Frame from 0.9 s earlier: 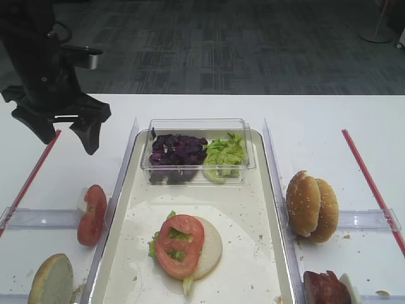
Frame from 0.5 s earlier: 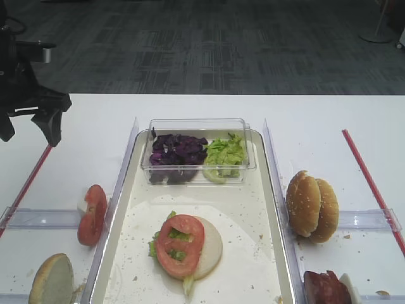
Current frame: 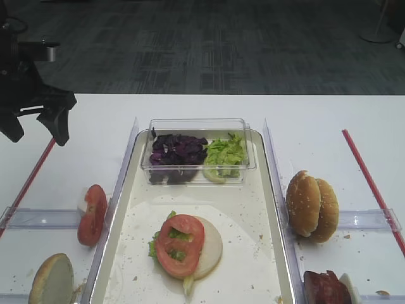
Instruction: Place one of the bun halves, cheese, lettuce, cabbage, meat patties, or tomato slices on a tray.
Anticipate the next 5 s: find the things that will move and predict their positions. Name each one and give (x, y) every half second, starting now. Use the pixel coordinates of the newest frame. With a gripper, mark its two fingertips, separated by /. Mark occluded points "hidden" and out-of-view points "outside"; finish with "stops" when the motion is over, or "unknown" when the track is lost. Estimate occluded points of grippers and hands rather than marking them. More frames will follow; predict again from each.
robot's left gripper: (25, 139)/(58, 140) (5, 125)/(41, 127) outside/(6, 157) outside outside outside stops

